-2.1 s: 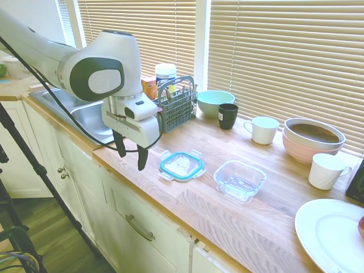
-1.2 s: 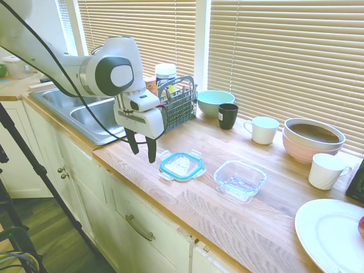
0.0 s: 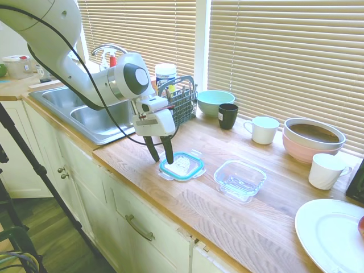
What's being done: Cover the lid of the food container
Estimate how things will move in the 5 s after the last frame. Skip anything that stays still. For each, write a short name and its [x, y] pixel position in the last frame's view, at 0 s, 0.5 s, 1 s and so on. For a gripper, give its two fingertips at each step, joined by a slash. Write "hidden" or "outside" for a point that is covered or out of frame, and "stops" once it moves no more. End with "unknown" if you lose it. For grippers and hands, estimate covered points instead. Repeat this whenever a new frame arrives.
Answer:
clear lid with teal rim: [181, 165] [181, 165] [182, 166] [183, 166] [183, 166] [186, 168] [189, 171] [186, 171] [178, 167] [166, 153] [165, 146]
gripper: [170, 161]/[158, 159] [174, 158]/[162, 157] [174, 155]/[162, 155] [178, 156]/[166, 156] [178, 157]/[166, 157] [176, 159]/[169, 159] [174, 161]/[171, 161] [173, 161]/[173, 161] [164, 148]/[164, 148] [157, 132]/[157, 132] [158, 123]/[158, 123]

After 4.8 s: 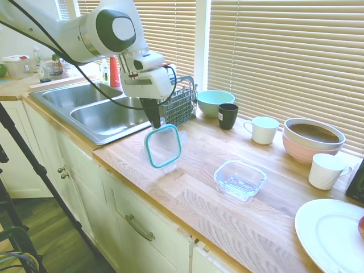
clear lid with teal rim: [163, 146] [169, 145] [181, 147] [201, 147] [210, 149] [214, 151] [218, 152] [222, 154] [225, 157] [228, 161] [234, 170]
gripper: [157, 125]/[157, 125] [162, 123]/[162, 123] [177, 123]/[177, 123] [199, 123]/[199, 123] [211, 126]/[211, 126] [216, 128]/[216, 128] [223, 130]/[223, 130] [232, 135]/[232, 135] [235, 139]/[235, 139] [241, 150]/[241, 150] [256, 163]/[256, 163]

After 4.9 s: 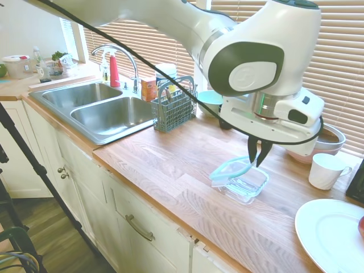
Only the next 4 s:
clear lid with teal rim: [233, 169] [236, 174] [239, 173] [242, 175] stops
gripper: [255, 162]/[255, 162] [259, 181]/[259, 181] [262, 186]/[262, 186] [264, 187]/[264, 187] [266, 185]/[266, 185] [265, 184]/[265, 184] [267, 184]/[266, 184] [278, 185]/[262, 175] [269, 154]/[242, 141]

